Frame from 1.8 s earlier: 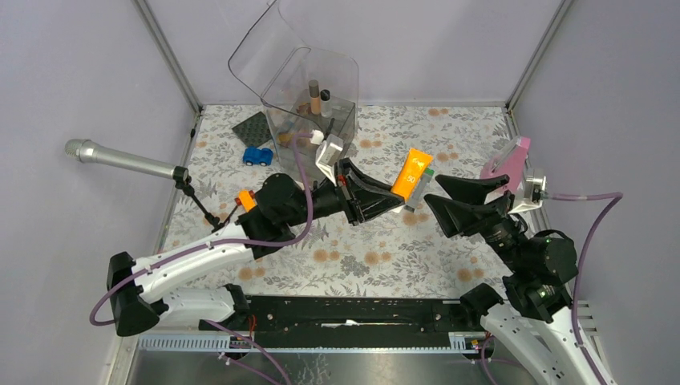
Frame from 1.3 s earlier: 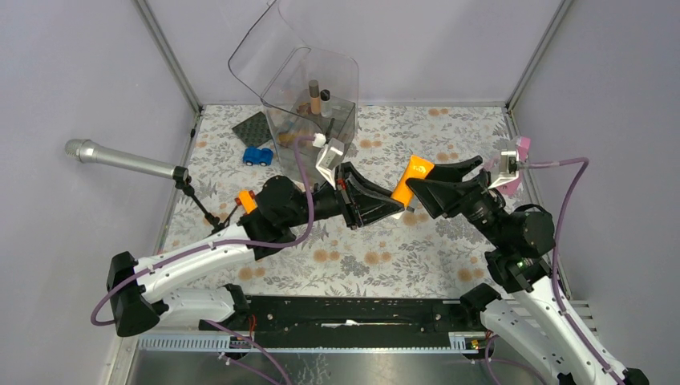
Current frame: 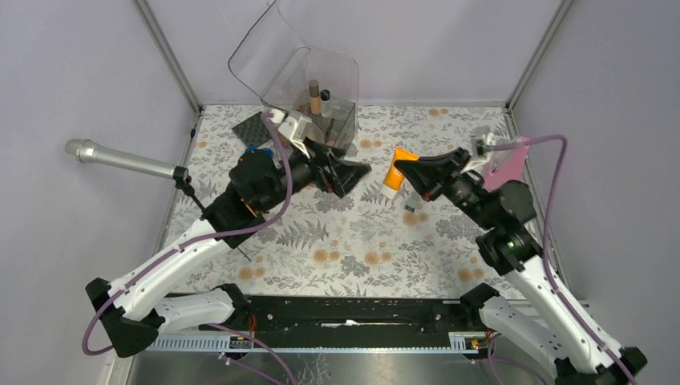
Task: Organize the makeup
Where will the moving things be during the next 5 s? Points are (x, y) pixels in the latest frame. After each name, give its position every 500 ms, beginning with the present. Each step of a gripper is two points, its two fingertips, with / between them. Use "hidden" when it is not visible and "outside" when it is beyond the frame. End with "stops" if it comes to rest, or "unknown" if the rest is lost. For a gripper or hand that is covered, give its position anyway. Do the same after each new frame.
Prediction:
orange tube with white cap: (397, 172) (357, 139) (331, 103) (335, 99) (334, 105) stops
robot's left gripper: (344, 149)/(369, 164) (293, 137)/(325, 145) (275, 132)/(309, 138) stops
robot's right gripper: (396, 158)/(396, 157) (354, 126)/(354, 126) (327, 92)/(327, 92) (332, 89)/(332, 89) (331, 96)/(331, 96) (329, 98)/(333, 94) stops

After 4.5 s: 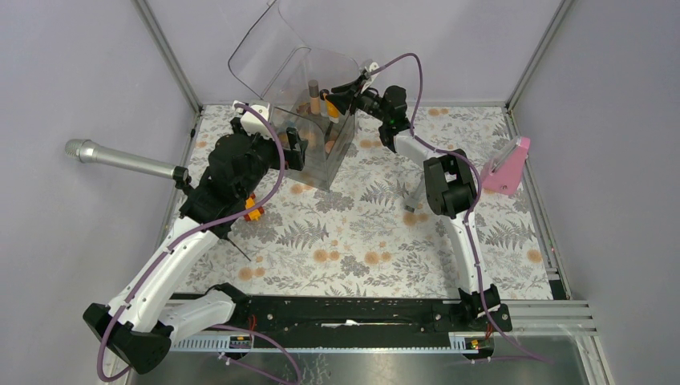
robot's right gripper: (326, 96)/(331, 90) (326, 96)/(332, 90) (327, 96)/(333, 89) (327, 96)/(332, 90) (326, 96)/(333, 88) (327, 96)/(333, 89) (326, 95)/(333, 87) (324, 87)/(333, 76) (345, 61)/(362, 52) (392, 99)/(420, 100) (404, 175)/(434, 179)

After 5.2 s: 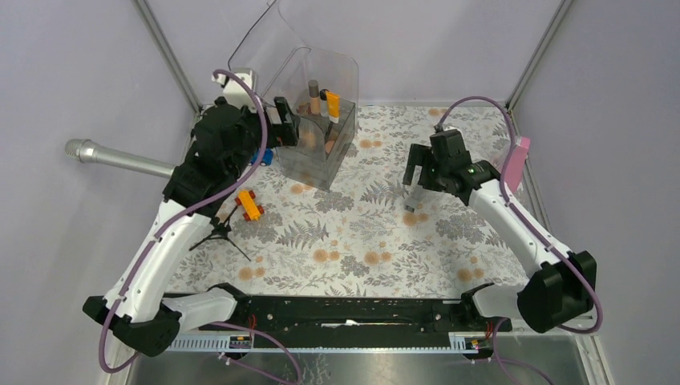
clear hinged lid of makeup organizer: (271, 52) (271, 52) (271, 52) (271, 52) (271, 52) (273, 50) (281, 47) (302, 50) (315, 61) (321, 76) (318, 87)
robot's left gripper: (261, 114)/(298, 115) (233, 50)/(275, 49) outside (176, 0)/outside (211, 27)/(233, 12) (227, 42)/(247, 31) (236, 40)/(256, 31) (250, 41)/(269, 34) (248, 47)/(269, 40) (252, 66)/(272, 59) (248, 68)/(270, 62)
robot's right gripper: (405, 178)/(434, 184) (385, 138)/(409, 146) (368, 105)/(386, 115) (368, 108)/(386, 118) (358, 99)/(374, 109) (328, 70)/(344, 80) (316, 71)/(332, 81) (316, 70)/(333, 81) (329, 86)/(347, 97) (340, 112)/(356, 123) (340, 124)/(354, 136)

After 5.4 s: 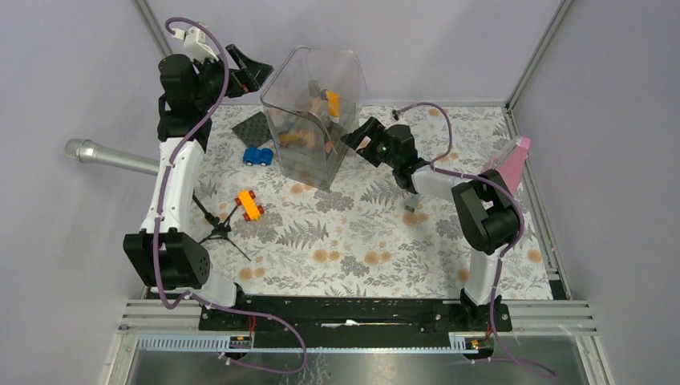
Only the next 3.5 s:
robot's left gripper: (247, 71)/(270, 65) (244, 72)/(268, 66) (258, 82)/(288, 78) (247, 111)/(280, 106) (250, 172)/(280, 165) (256, 196)/(286, 190) (257, 196)/(287, 188) (255, 172)/(285, 168)
robot's right gripper: (342, 138)/(357, 149) (346, 149)/(362, 160) (370, 162)/(391, 170) (392, 184)/(418, 189) (408, 201)/(436, 207) (429, 209)/(460, 216) (426, 202)/(458, 207) (439, 178)/(473, 183)

